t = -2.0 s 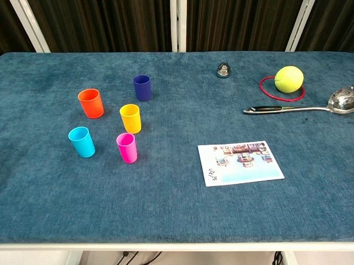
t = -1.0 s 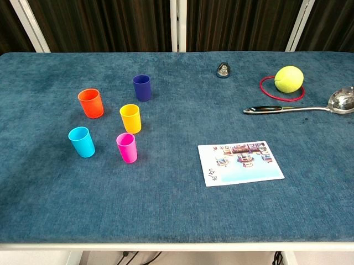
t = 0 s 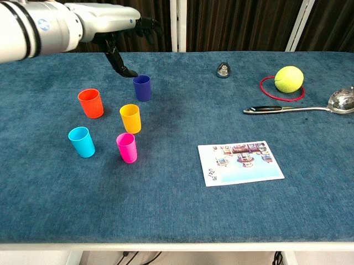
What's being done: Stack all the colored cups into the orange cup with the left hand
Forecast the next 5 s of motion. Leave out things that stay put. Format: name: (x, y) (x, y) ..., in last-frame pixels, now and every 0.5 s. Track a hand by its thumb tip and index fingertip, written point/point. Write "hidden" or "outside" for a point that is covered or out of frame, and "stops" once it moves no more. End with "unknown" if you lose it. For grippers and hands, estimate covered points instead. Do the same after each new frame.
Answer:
dark blue cup: (142, 88) (142, 88) (142, 88) (142, 88) (143, 88) (145, 84) (137, 60) (88, 71) (87, 82) (84, 86) (88, 98)
five-fingered robot hand: (137, 75)/(162, 35) (135, 85)/(152, 49) (138, 93)/(153, 66) (139, 93)/(151, 76) (139, 93)/(149, 77) (143, 88)/(150, 71) (134, 65)/(141, 44) (84, 76)/(93, 57) (83, 88)/(92, 70) (80, 92)/(90, 75) (97, 92)/(115, 67)

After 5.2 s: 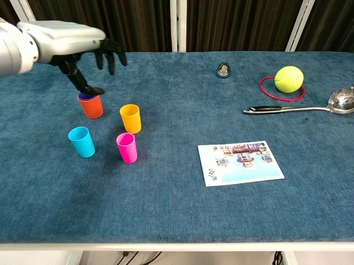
yellow cup: (131, 119) (131, 119) (130, 119) (131, 117) (122, 96) (96, 66) (85, 82) (85, 91) (90, 101) stops
five-fingered robot hand: (103, 92)/(125, 65) (121, 116)/(144, 91) (125, 127)/(143, 107) (128, 125)/(141, 110) (120, 103)/(131, 89) (96, 73)/(104, 59) (85, 87)/(94, 74) (82, 89)/(93, 76) (75, 93)/(91, 74) (56, 115)/(78, 90) (56, 143)/(79, 116)

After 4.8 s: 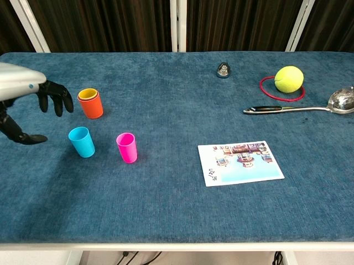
light blue cup: (82, 142) (82, 142) (81, 142) (81, 131) (78, 85) (80, 78) (83, 87) (89, 100) (89, 100) hidden hidden
five-fingered robot hand: (46, 139)/(70, 111) (70, 150)/(92, 123) (75, 148)/(89, 129) (76, 137)/(87, 120) (74, 90)/(82, 73) (77, 81)/(83, 66) (80, 87)/(88, 70) (87, 97)/(105, 65) (103, 139)/(136, 99) (112, 161)/(143, 123) (123, 160)/(141, 137)

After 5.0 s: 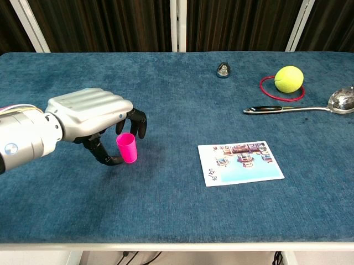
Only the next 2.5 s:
pink cup: (127, 147) (128, 146) (120, 116) (100, 77) (83, 77) (78, 83)
five-fingered robot hand: (123, 160)/(141, 137) (127, 154)/(138, 140) (119, 123)/(129, 109) (100, 84)/(108, 70) (85, 84)/(90, 71) (80, 89)/(85, 76)

